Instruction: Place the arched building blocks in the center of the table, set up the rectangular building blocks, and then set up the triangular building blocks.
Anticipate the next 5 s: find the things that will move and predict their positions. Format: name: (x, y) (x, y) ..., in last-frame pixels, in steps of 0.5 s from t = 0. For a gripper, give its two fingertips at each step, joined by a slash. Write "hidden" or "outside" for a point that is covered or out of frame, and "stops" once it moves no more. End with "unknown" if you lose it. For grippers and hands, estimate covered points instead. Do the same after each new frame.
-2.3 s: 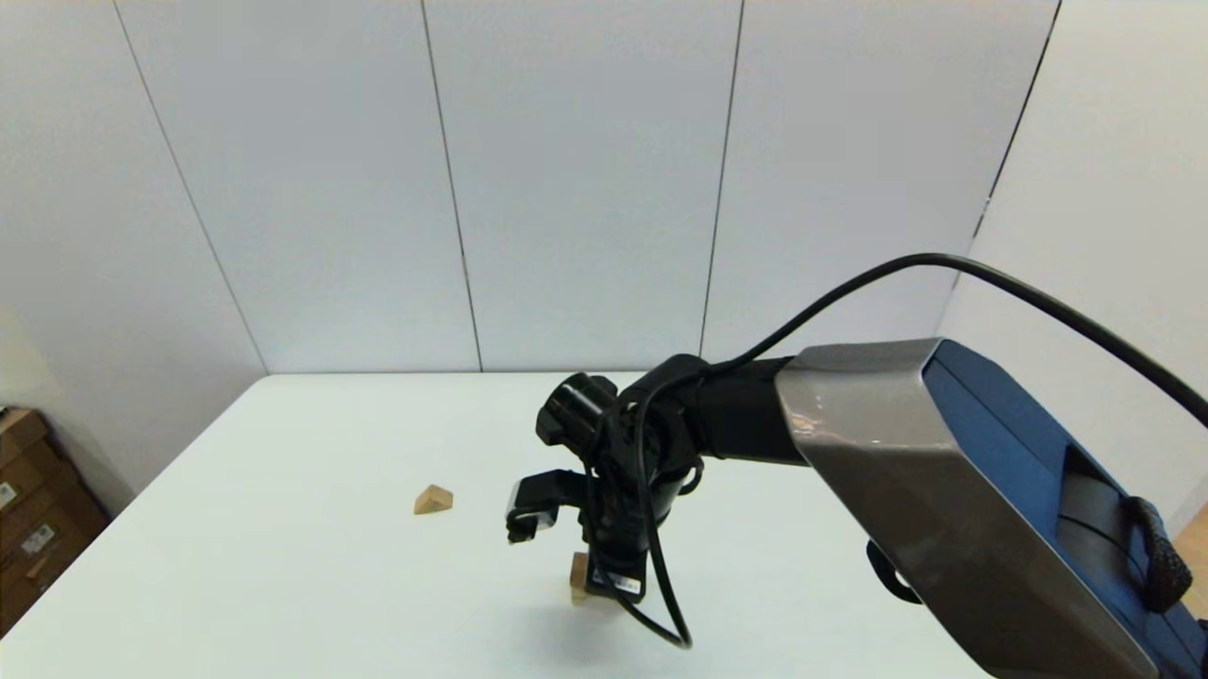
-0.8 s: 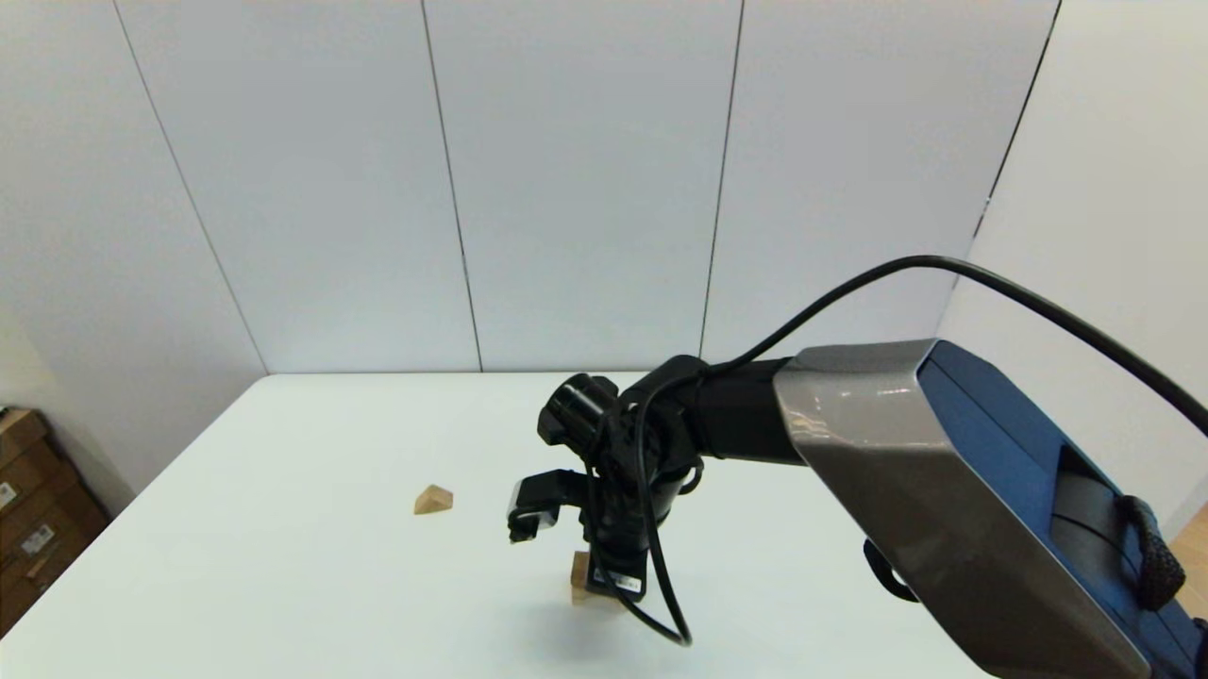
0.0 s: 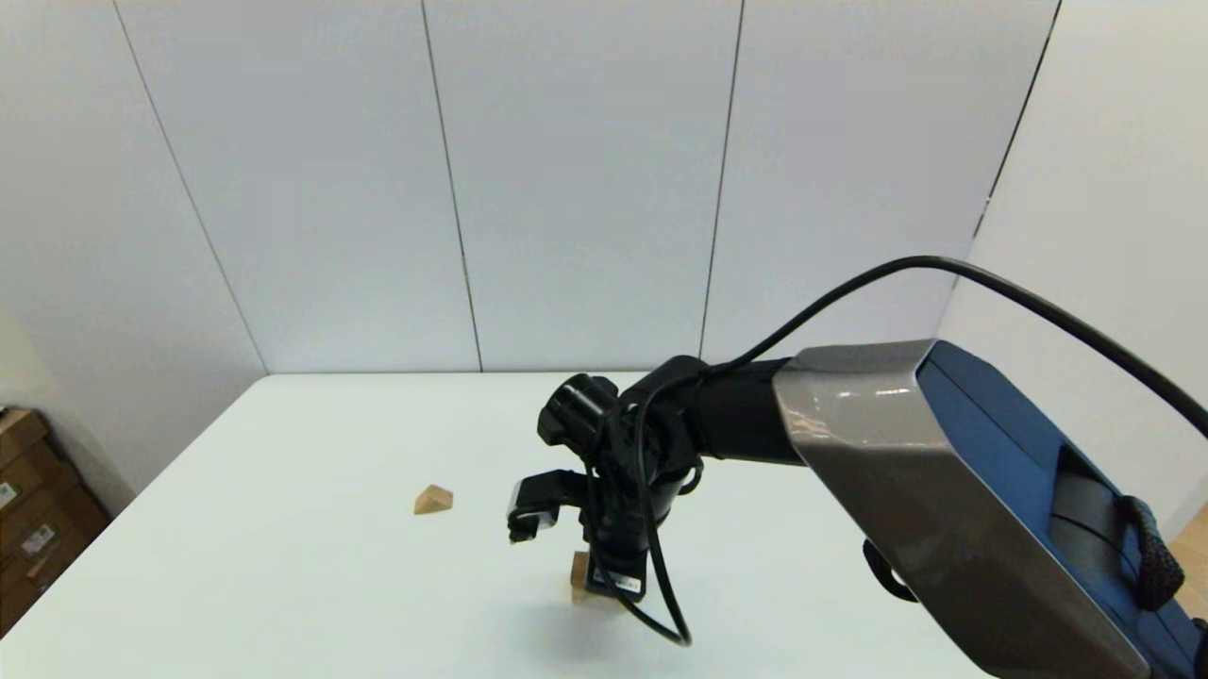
robot's right gripper: (601, 577)/(603, 557) (596, 589)/(603, 536) (604, 555)/(617, 483) (664, 445)/(695, 366) (817, 385)/(874, 299) (1093, 456)/(1178, 362) (1143, 453)/outside (1192, 520)/outside outside outside outside

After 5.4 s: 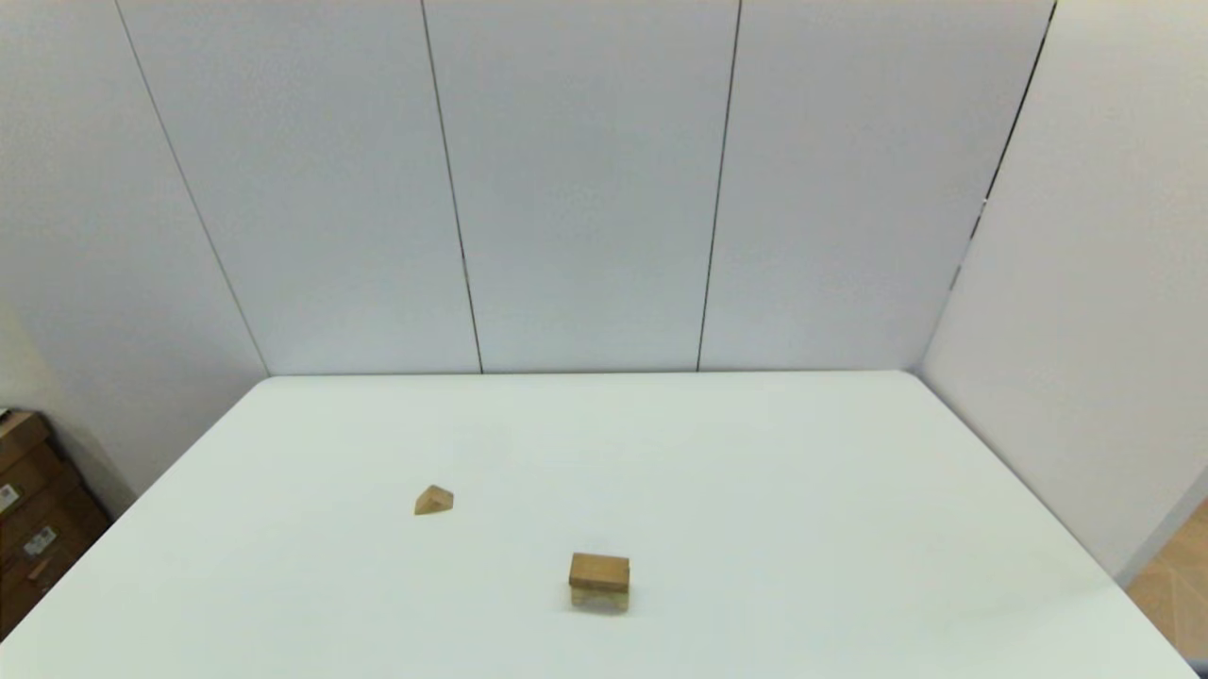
robot's right gripper: outside (1205, 673)/outside (1202, 668)/outside outside outside outside outside outside stops

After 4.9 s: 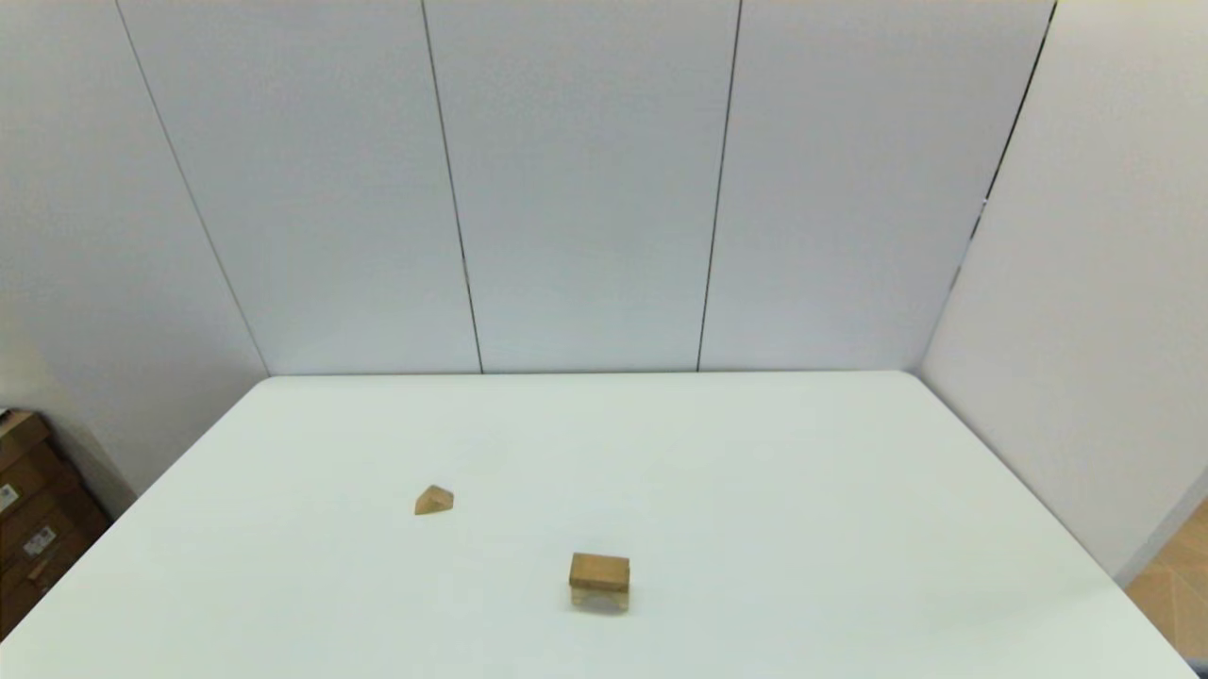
robot's left gripper: outside outside/(1, 624) outside/(123, 425) (154, 466)/(250, 485) (258, 413)/(303, 459) (326, 416)/(326, 478) (378, 449)/(373, 510) (406, 454)/(403, 514) (415, 469)/(417, 528) (422, 471)/(424, 529) (428, 476)/(430, 531)

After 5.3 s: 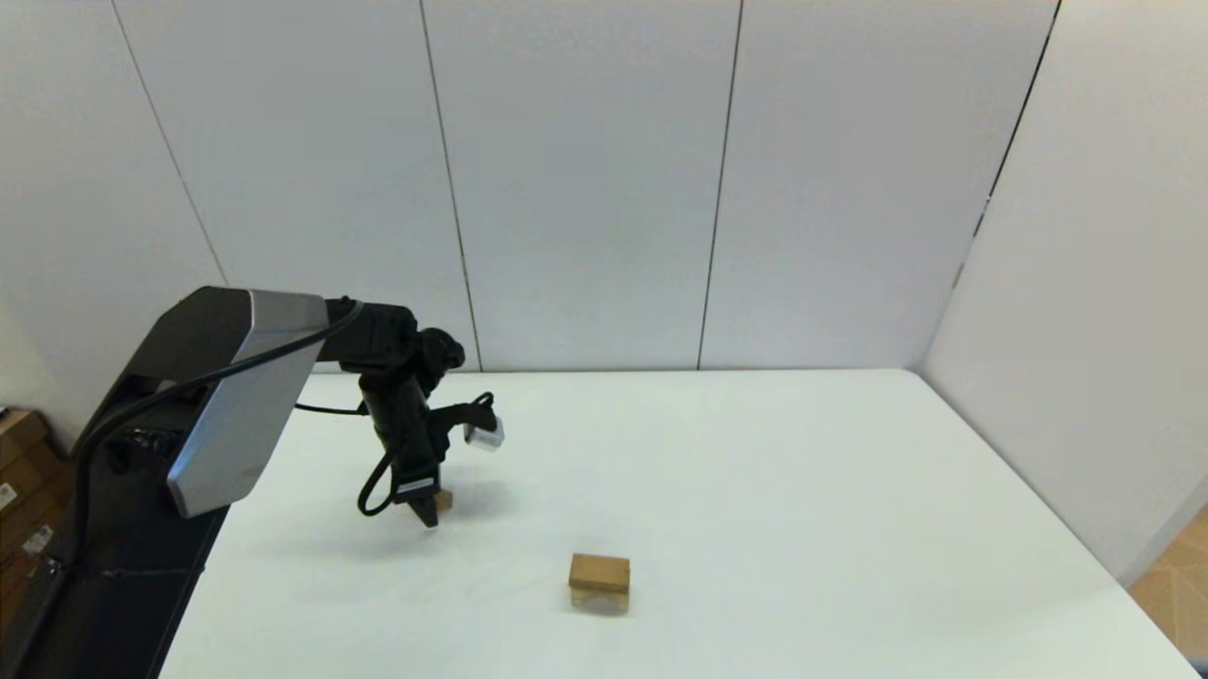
triangular wooden block: (434, 500) (433, 491) (432, 483) (483, 474) (546, 490) (586, 528) (594, 553) (593, 562) stops
robot's left gripper: (431, 488)/(432, 521) (431, 499)/(432, 511) (433, 473)/(435, 484) (479, 454)/(480, 468) (549, 483)/(548, 500) (589, 520)/(587, 539) (595, 543)/(593, 562) (594, 552)/(592, 571) stops

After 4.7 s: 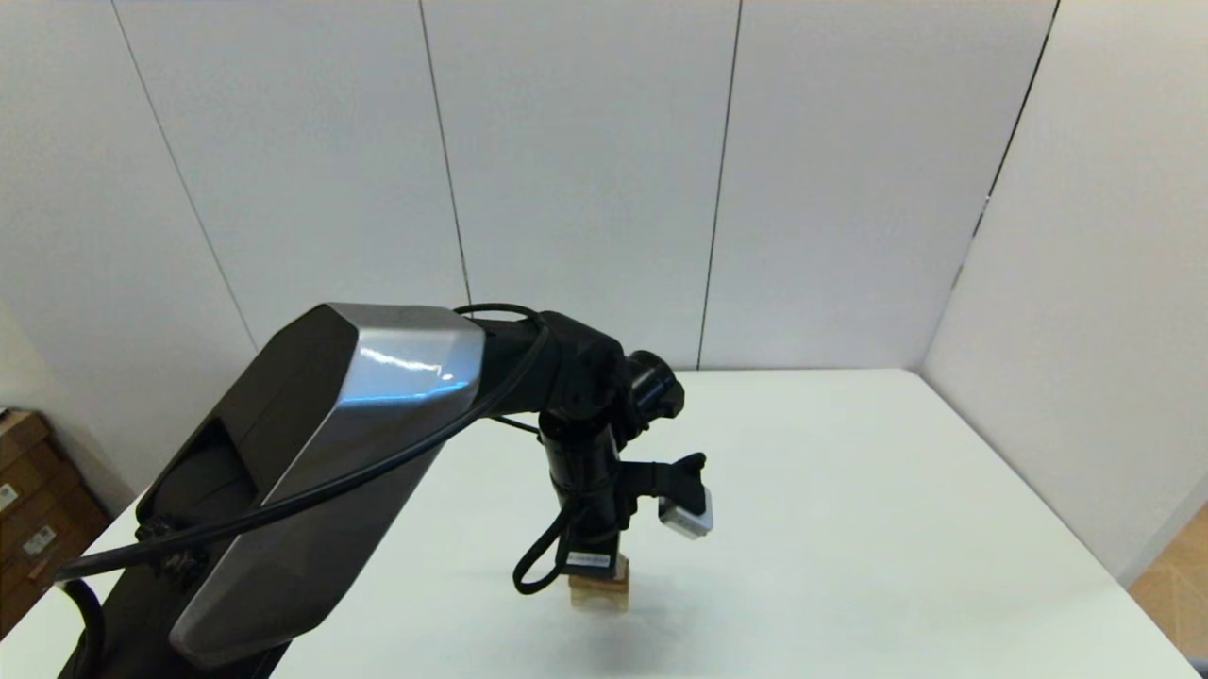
robot's left gripper: (602, 550)/(601, 568) (602, 551)/(600, 569) (602, 543)/(598, 577) (602, 520)/(596, 588) (529, 409)/(541, 488) (201, 265)/(265, 355) outside outside outside outside outside

